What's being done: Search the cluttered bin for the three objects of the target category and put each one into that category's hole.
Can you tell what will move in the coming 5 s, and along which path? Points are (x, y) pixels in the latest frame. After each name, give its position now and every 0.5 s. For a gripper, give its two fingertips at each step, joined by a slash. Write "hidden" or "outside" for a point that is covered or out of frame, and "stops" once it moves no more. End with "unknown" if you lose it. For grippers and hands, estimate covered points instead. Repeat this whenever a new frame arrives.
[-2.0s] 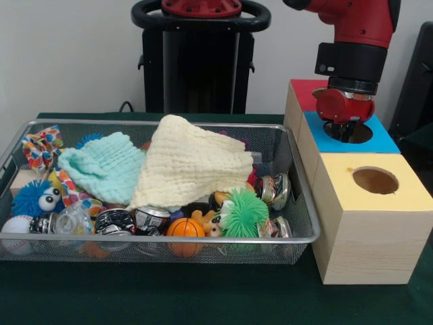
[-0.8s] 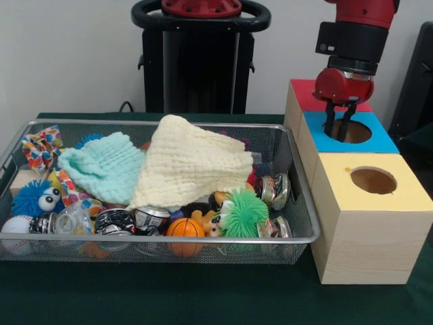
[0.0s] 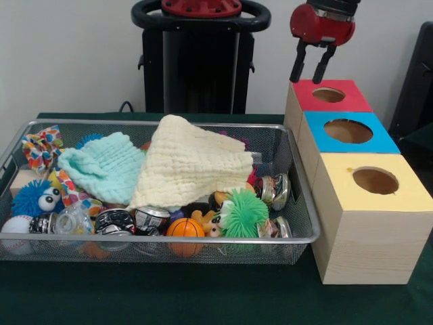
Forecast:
gripper: (313, 86)/(298, 85) (279, 71)/(261, 69) (190, 75)/(167, 70) (156, 89)/(132, 83) (157, 114)/(133, 110) (140, 140)/(114, 138) (125, 170)/(98, 169) (139, 191)/(112, 192) (144, 184)/(115, 185) (108, 184)/(76, 185) (68, 188)/(37, 187)

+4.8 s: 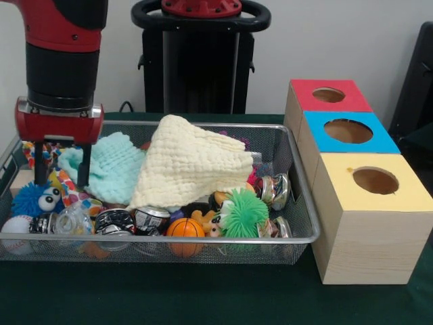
gripper: (74, 186)/(42, 186) (76, 202)/(47, 203) (103, 217)/(74, 219) (102, 218)/(74, 220) (95, 221)/(67, 223) (88, 220)/(59, 222) (89, 224)/(61, 227) (88, 233)/(60, 235) (87, 233)/(60, 235) (59, 234)/(59, 234) (59, 234)/(59, 234)

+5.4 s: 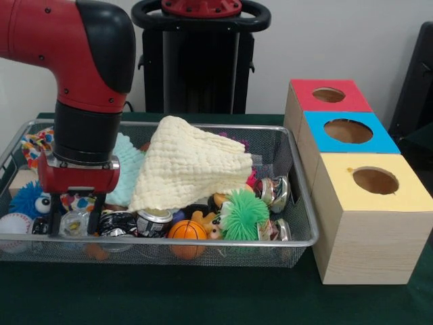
crushed clear plastic bottle: (74, 227) (74, 227) (74, 227) (73, 227) (73, 226) (74, 210) (75, 197) (80, 195) (78, 193) (71, 191) (69, 189)
mint green cloth: (110, 169) (110, 169) (110, 169) (110, 169) (110, 169) (114, 167) (118, 165) (122, 163) stops
colorful polka-dot fabric bow: (76, 198) (76, 198) (76, 198) (76, 198) (76, 197) (78, 186) (80, 178) (87, 174) (87, 172) stops
gripper: (85, 233)/(56, 235) (84, 233)/(55, 235) (83, 233)/(55, 235) (83, 232)/(55, 234) (83, 232)/(55, 234) (86, 224)/(59, 226) (82, 211)/(57, 213) (75, 210)/(75, 210) (69, 210)/(69, 210) (66, 210)/(53, 211) (73, 210)/(48, 212)

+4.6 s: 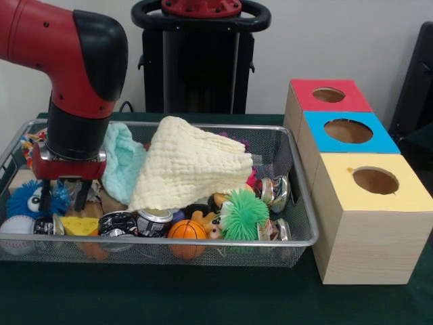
crushed clear plastic bottle: (69, 190) (69, 189) (62, 177) (63, 169) (70, 166) (89, 162) (104, 156) (105, 153) (105, 137) (102, 129) (99, 129)
mint green cloth: (123, 161) (123, 161) (124, 158) (126, 157) (129, 155) (135, 149) (142, 144) stops
colorful polka-dot fabric bow: (84, 171) (84, 170) (91, 162) (93, 154) (98, 149) (108, 131) (120, 118) (122, 115) (126, 100) (125, 91) (122, 93)
gripper: (71, 210)/(45, 212) (72, 208)/(46, 210) (64, 193)/(37, 194) (61, 182)/(34, 182) (77, 181)/(51, 181) (101, 175)/(77, 177) (113, 172)/(89, 174) (114, 169)/(90, 171) (114, 149)/(91, 152) (110, 142)/(87, 144) (107, 143)/(84, 146)

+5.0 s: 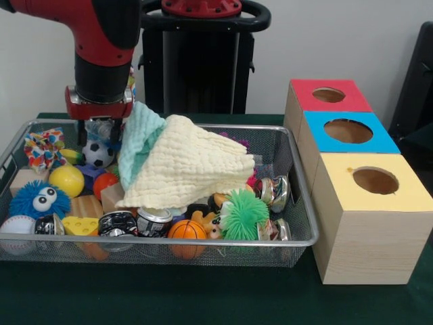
crushed clear plastic bottle: (99, 129) (100, 137) (85, 176) (79, 192) (80, 192) (80, 193) (79, 192) (78, 190) (79, 190) (83, 189) (84, 188)
mint green cloth: (140, 142) (139, 144) (134, 148) stops
colorful polka-dot fabric bow: (122, 93) (118, 101) (93, 141) (83, 156) (83, 158) (83, 158) (80, 157) stops
gripper: (107, 143)/(84, 146) (106, 146)/(82, 148) (107, 148)/(80, 150) (109, 149)/(80, 151) (99, 184)/(71, 186) (102, 200)/(76, 203) (86, 189)/(60, 192) (73, 187)/(47, 189) (75, 191)/(50, 193) (86, 186)/(62, 189) (87, 185)/(62, 187)

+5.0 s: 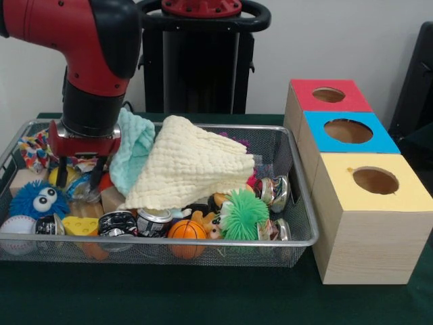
crushed clear plastic bottle: (84, 188) (83, 192) (80, 186) (74, 183) (74, 183) (72, 183) (70, 181) (70, 180) (68, 179) stops
colorful polka-dot fabric bow: (79, 155) (73, 145) (69, 133) (69, 132) (69, 132) (69, 132) (68, 132) (68, 132) (68, 132) hidden hidden
yellow ball: (65, 179) (65, 174) (62, 158) (57, 155) (57, 155) (57, 155) (53, 155) (52, 154) (51, 152) (47, 150) (29, 150)
gripper: (87, 186)/(62, 188) (90, 198)/(66, 199) (78, 197)/(67, 197) (69, 197)/(69, 197) (71, 197)/(66, 197) (78, 196)/(54, 197) (74, 194)/(51, 195) (75, 192)/(52, 193) (72, 189)/(49, 190) stops

